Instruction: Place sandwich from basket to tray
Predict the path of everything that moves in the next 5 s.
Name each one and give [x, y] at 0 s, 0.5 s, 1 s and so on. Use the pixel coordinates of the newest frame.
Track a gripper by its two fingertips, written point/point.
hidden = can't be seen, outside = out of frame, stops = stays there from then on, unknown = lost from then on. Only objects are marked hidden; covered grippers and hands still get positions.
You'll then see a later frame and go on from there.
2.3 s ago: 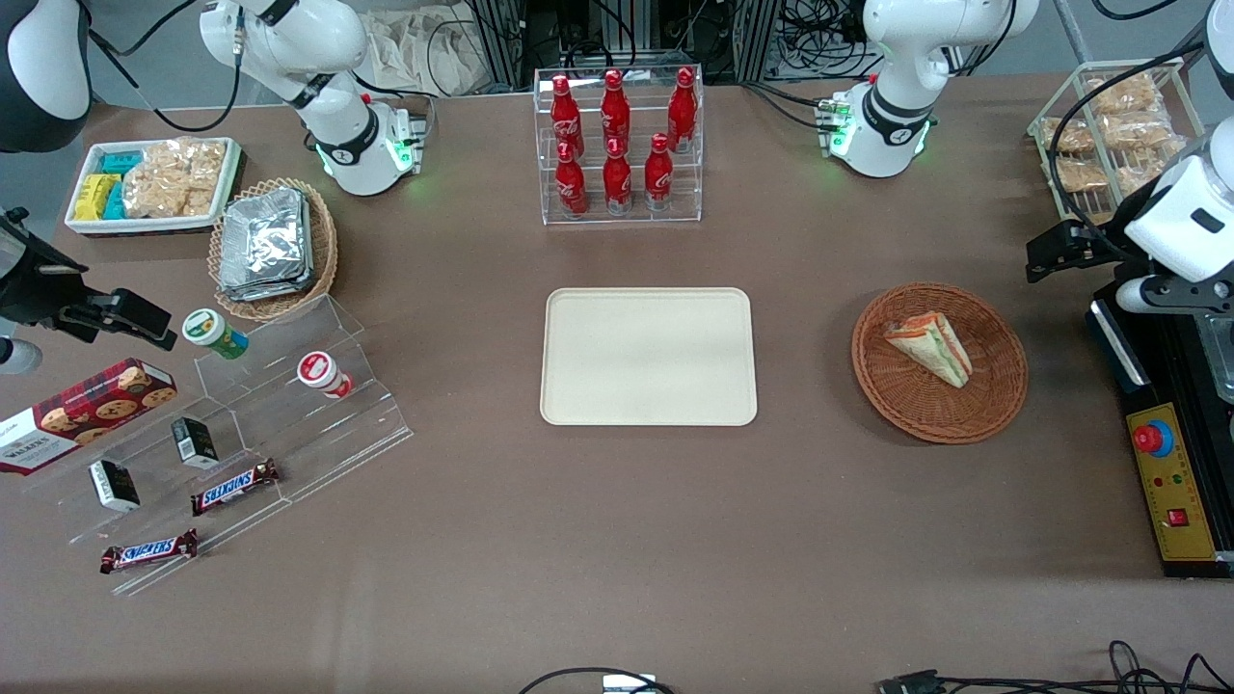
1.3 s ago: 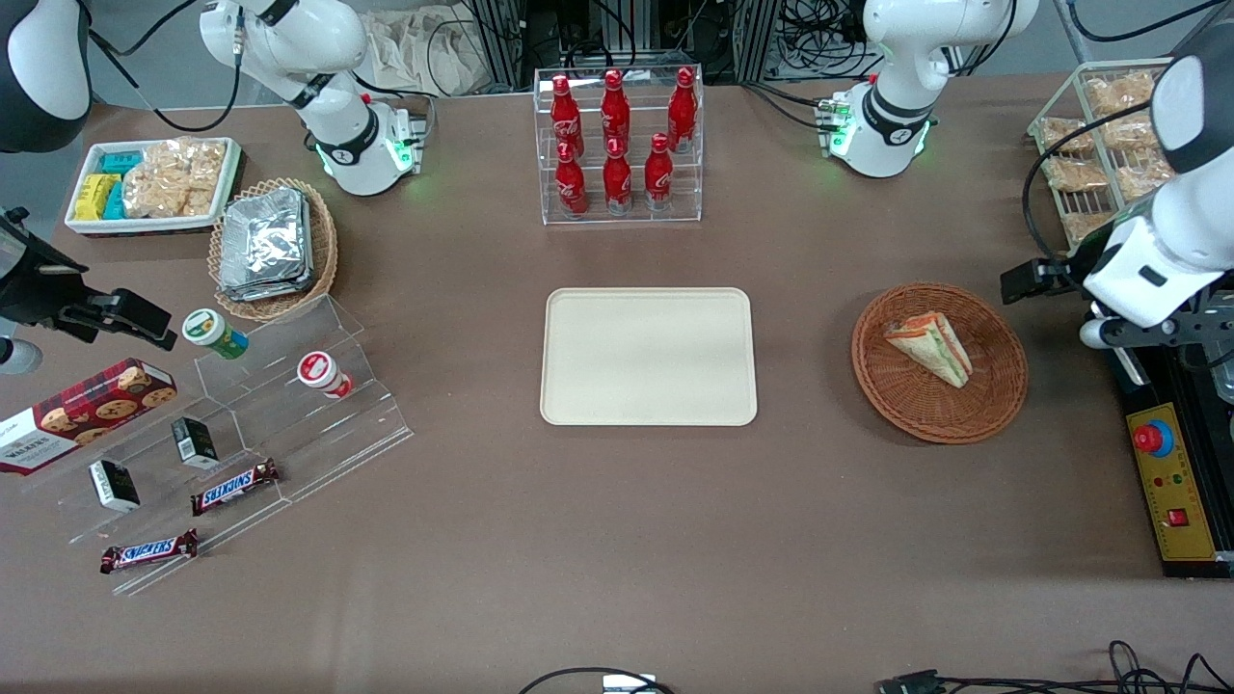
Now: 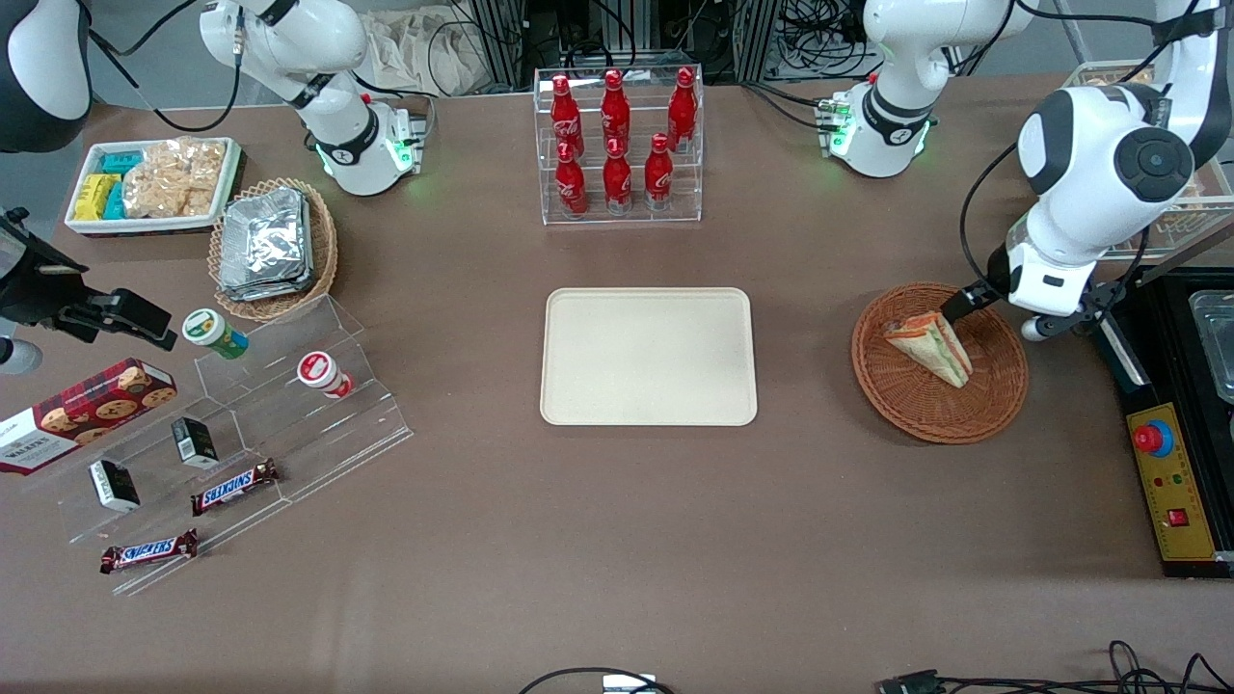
wrapped triangular sandwich: [931, 347] [931, 347] [931, 347] [931, 347] [931, 347] [936, 348] [955, 345] [977, 344] [933, 345] [857, 339] [783, 338]
gripper: [950, 318]/[998, 292] [937, 333]/[979, 305] [922, 342]/[961, 314] [914, 342]/[952, 315] [913, 346]/[946, 322] [923, 345]/[937, 334] [947, 331]/[959, 326] [972, 323]/[986, 323] [938, 320]/[953, 322] [851, 306]/[867, 310] [775, 309]/[790, 313]

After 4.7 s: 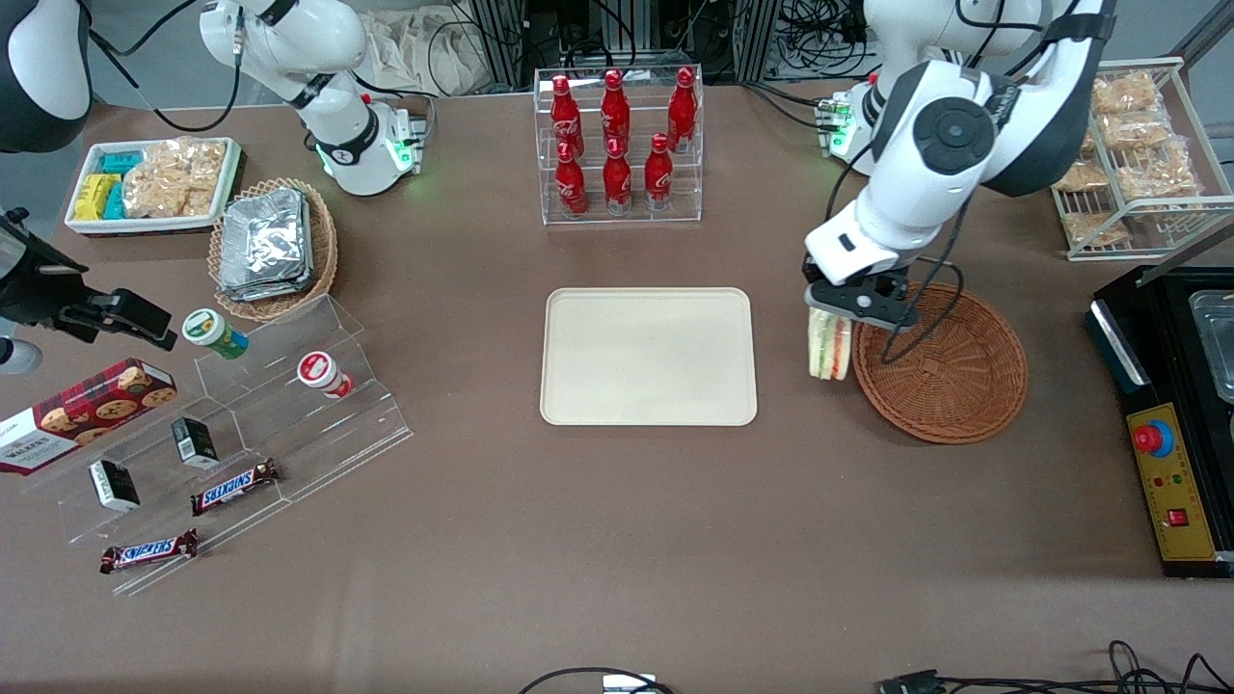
wrapped triangular sandwich: [829, 335] [762, 342] [713, 351] [701, 350] [704, 345] stops
gripper: [828, 304]/[843, 308] [746, 317]/[760, 320] [700, 324]/[713, 327] [698, 329]/[711, 332] [702, 324]/[715, 327] [690, 322]/[729, 329] [693, 324]/[744, 332] [759, 359]/[819, 353] [829, 381]/[892, 367] [862, 379]/[926, 365] [883, 379]/[946, 364]

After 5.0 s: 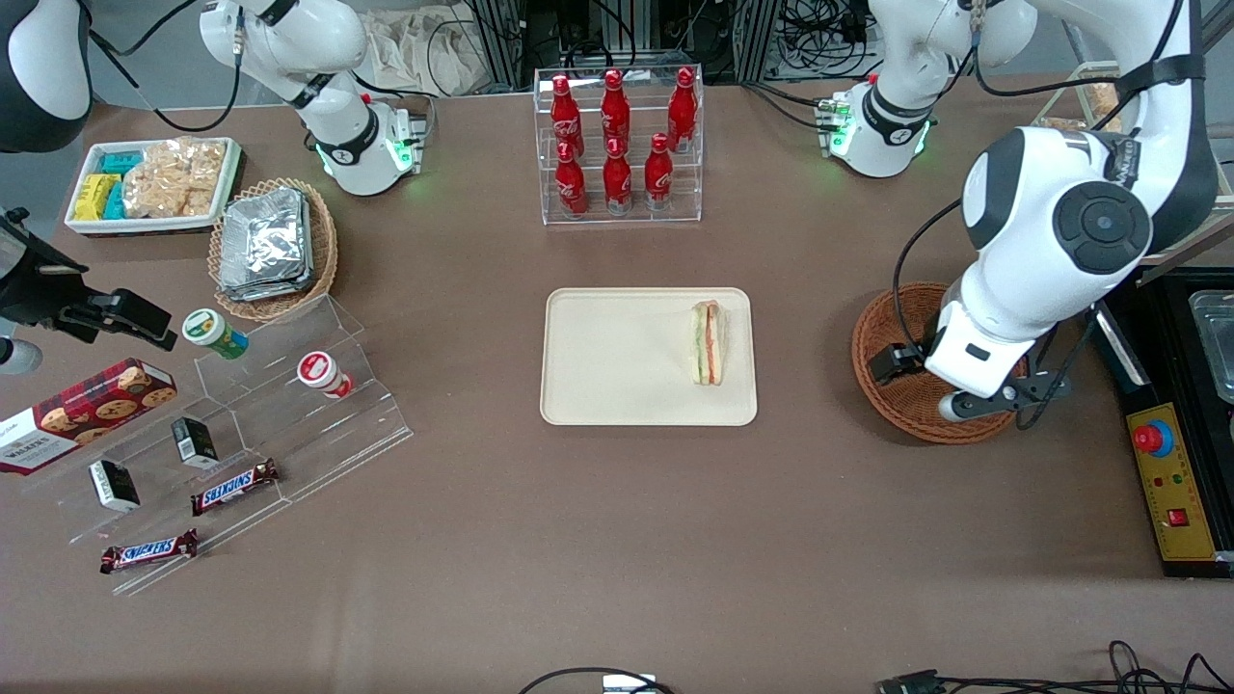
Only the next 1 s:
gripper: [885, 379]/[948, 364] [932, 377]/[995, 360] [978, 336]/[1048, 333]

